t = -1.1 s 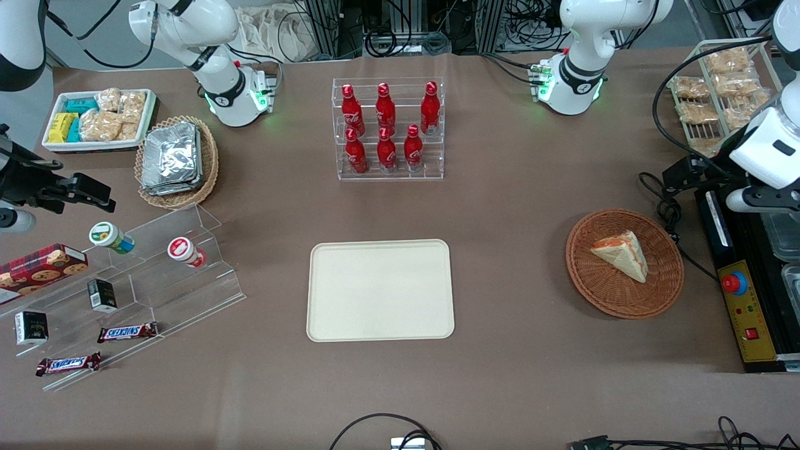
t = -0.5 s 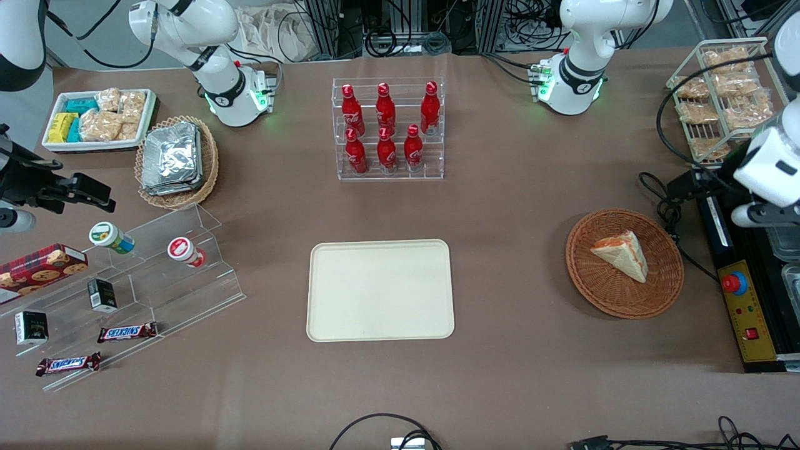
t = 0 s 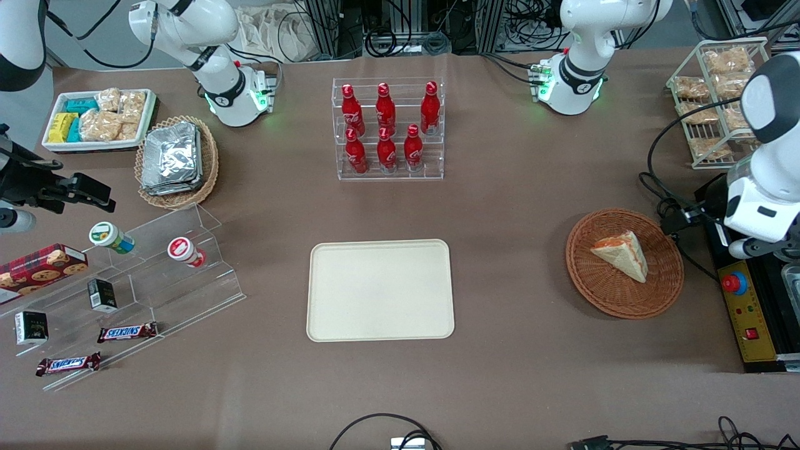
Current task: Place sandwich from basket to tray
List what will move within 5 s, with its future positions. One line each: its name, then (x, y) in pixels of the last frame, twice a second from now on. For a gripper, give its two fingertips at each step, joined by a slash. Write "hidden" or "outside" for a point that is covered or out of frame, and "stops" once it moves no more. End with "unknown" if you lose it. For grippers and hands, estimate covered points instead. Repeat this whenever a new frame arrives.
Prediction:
triangular wrapped sandwich: (622, 255) (622, 255) (622, 255) (622, 255) (622, 255) (622, 255) (622, 256) (617, 257) (616, 255) (601, 257) (571, 266)
gripper: (664, 231)/(705, 216) (648, 244)/(680, 223) (641, 250)/(666, 228) (636, 258)/(656, 233) (626, 260)/(644, 236) (619, 261)/(635, 236) (618, 259)/(630, 241) (614, 256)/(621, 247) (616, 250)/(623, 245) (596, 251)/(606, 247) (574, 248)/(586, 245)

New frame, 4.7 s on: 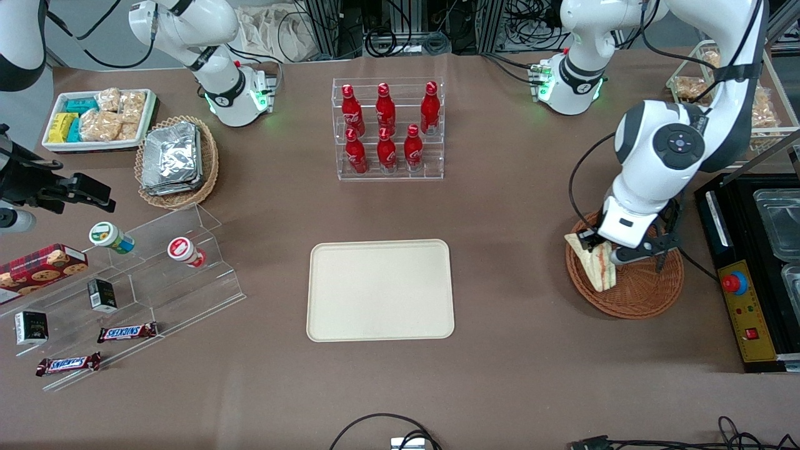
triangular wrapped sandwich: (594, 259) (559, 269) (524, 280) (481, 284) (439, 286) (429, 288) (425, 286) stops
gripper: (589, 249)/(600, 246) (564, 248)/(576, 247) (518, 258)/(531, 258) (477, 265)/(489, 265) (439, 269)/(450, 270) (424, 276)/(434, 277) (421, 276)/(431, 277) (408, 277)/(437, 278) (414, 288)/(449, 284) (484, 309)/(523, 295) (534, 311)/(573, 291)

